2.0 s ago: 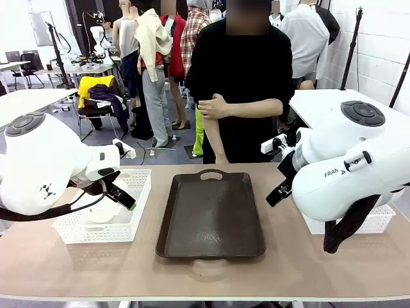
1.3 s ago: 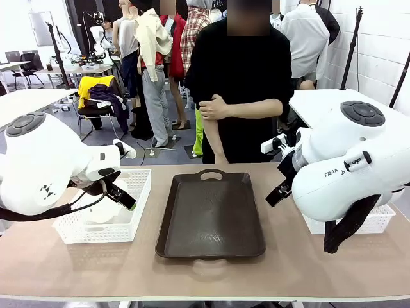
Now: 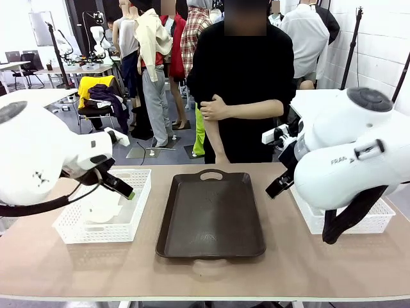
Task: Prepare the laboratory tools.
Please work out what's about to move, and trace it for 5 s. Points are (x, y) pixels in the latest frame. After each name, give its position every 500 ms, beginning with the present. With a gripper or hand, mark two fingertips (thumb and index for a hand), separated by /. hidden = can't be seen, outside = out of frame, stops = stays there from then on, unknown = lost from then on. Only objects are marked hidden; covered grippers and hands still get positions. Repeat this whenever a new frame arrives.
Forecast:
hand on the left: (228, 168)/(224, 178) (216, 167)/(211, 176) (203, 165)/(199, 175) (193, 164)/(189, 173) outside (193, 166)/(190, 176) (195, 167)/(192, 177) (200, 167)/(197, 177) (204, 167)/(200, 177) stops
hand on the right: (214, 96)/(201, 103) (235, 120)/(228, 128) (257, 144)/(255, 153) (274, 164)/(277, 173) outside (265, 165)/(269, 174) (267, 164)/(271, 174) (272, 164)/(275, 174) (296, 150)/(301, 153) (309, 140)/(317, 143) (307, 139)/(316, 152)
robot's left gripper: (132, 196)/(111, 186) (118, 172)/(106, 169) (105, 165)/(103, 172) (105, 165)/(102, 171) (71, 142)/(85, 160) (35, 131)/(65, 160) (39, 135)/(66, 164) (64, 148)/(74, 175) (71, 141)/(81, 169) stops
robot's right gripper: (292, 181)/(270, 195) (302, 155)/(280, 162) (315, 163)/(295, 162) (317, 159)/(296, 158) (347, 139)/(336, 120) (359, 170)/(353, 145) (373, 162)/(370, 136) (370, 162)/(366, 136) stops

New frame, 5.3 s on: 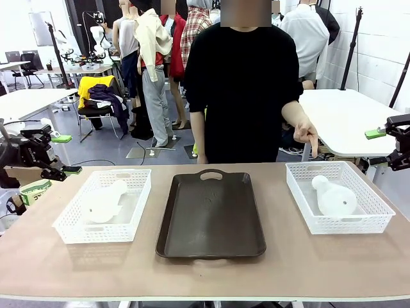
hand on the right: (306, 138)/(315, 157) (304, 135)/(313, 154) (302, 133)/(312, 152) (302, 134)/(311, 152) (300, 134)/(309, 153) (298, 137)/(307, 152) (287, 146)/(295, 151) (276, 163)/(279, 171) (275, 165)/(277, 175) stops
robot's right gripper: (370, 163)/(367, 137) (371, 163)/(367, 137) (381, 147)/(364, 132) (350, 159)/(324, 157) (342, 174)/(316, 173) (339, 179)/(313, 179) (338, 186)/(312, 186) (334, 188)/(312, 188) (329, 190)/(315, 190) stops

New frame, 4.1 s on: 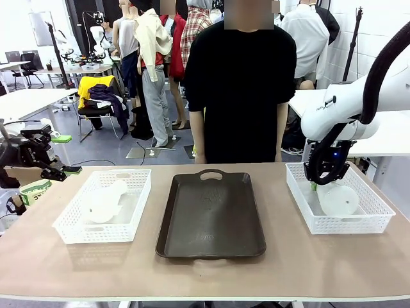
translucent conical flask with white cap: (337, 196) (337, 196) (337, 196) (337, 196) (338, 196) (338, 195) (345, 182) (348, 174) (349, 176) (328, 165) (296, 158)
hand on the left: (206, 167)/(202, 176) (206, 167)/(202, 176) (206, 167)/(202, 176) (207, 166)/(203, 175) (209, 163)/(206, 171) (212, 160)/(208, 166) (217, 141)/(215, 146) (221, 150)/(210, 162) (222, 154)/(210, 167) (219, 152)/(207, 165) (213, 152)/(202, 162)
robot's right gripper: (329, 190)/(315, 190) (329, 190)/(315, 190) (329, 190)/(315, 190) (329, 190)/(315, 190) (329, 190)/(315, 190) (330, 190)/(316, 190) (336, 175)/(321, 175) (338, 163)/(322, 164) (339, 165)/(323, 165) (334, 161)/(318, 162) (280, 135)/(265, 137)

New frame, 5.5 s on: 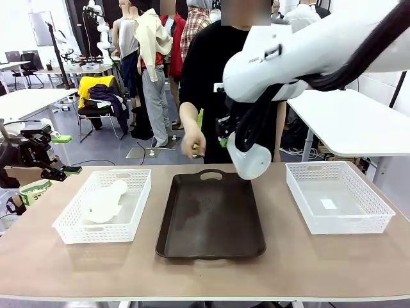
translucent conical flask with white cap: (247, 157) (238, 169) (230, 178) stops
hand on the left: (202, 155)/(192, 158) (194, 131)/(174, 116) (187, 114)/(160, 84) (188, 117)/(162, 89) (188, 118)/(165, 91) (184, 126)/(179, 103) (184, 129)/(179, 114) (183, 137)/(154, 151) (174, 130)/(172, 154) (179, 147)/(158, 159) (179, 155)/(163, 162)
robot's right gripper: (236, 143)/(223, 145) (219, 159)/(207, 162) (219, 167)/(207, 169) stops

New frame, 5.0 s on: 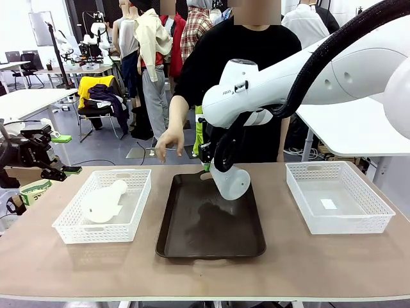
translucent conical flask with white cap: (229, 178) (226, 169) (224, 160) (210, 148) (218, 155) (213, 160) (208, 165) (204, 171) (203, 173) (206, 174) (208, 175)
hand on the left: (179, 155)/(163, 162) (186, 159)/(175, 167) (193, 163)/(188, 173) (186, 167)/(183, 176) (183, 168)/(180, 178) stops
hand on the right: (277, 165)/(280, 175) (271, 164)/(274, 174) (266, 163)/(269, 173) (259, 166)/(263, 175) (257, 167)/(259, 177) (256, 167)/(259, 177) (256, 167)/(259, 177) (256, 167)/(259, 177) outside outside outside
robot's right gripper: (218, 167)/(206, 170) (217, 166)/(205, 168) (209, 148)/(201, 152) (193, 130)/(190, 137) (202, 136)/(200, 143) (199, 141)/(198, 148) (195, 145)/(194, 153) (189, 153)/(189, 160) (191, 154)/(190, 160) (197, 154)/(195, 162) (203, 153)/(198, 160)

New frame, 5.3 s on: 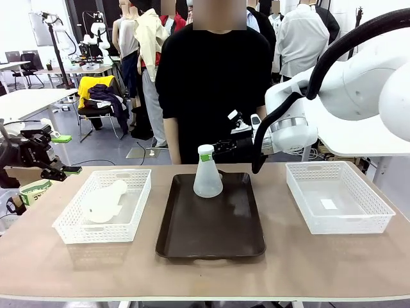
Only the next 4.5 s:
hand on the left: (181, 171)/(179, 180) (181, 171)/(178, 180) (181, 171)/(179, 180) (182, 170)/(180, 180) (170, 162)/(166, 167) (154, 151)/(148, 150) (144, 147)/(132, 149) (144, 150)/(124, 161) stops
hand on the right: outside outside outside (258, 167)/(261, 177) (264, 166)/(267, 176) (272, 165)/(275, 175) (278, 165)/(280, 174) (278, 165)/(281, 175) (277, 165)/(279, 175) (271, 166)/(274, 176)
robot's left gripper: (71, 142)/(81, 170) (71, 142)/(81, 170) (71, 142)/(81, 170) (70, 142)/(80, 170) (70, 142)/(80, 170) (70, 142)/(80, 170) (70, 142)/(80, 170) (70, 142)/(80, 170) (70, 142)/(80, 170) (85, 130)/(84, 152)
robot's right gripper: (205, 151)/(201, 158) (206, 152)/(202, 160) (206, 152)/(202, 160) (223, 146)/(218, 152) (267, 143)/(257, 148) (299, 140)/(284, 146) stops

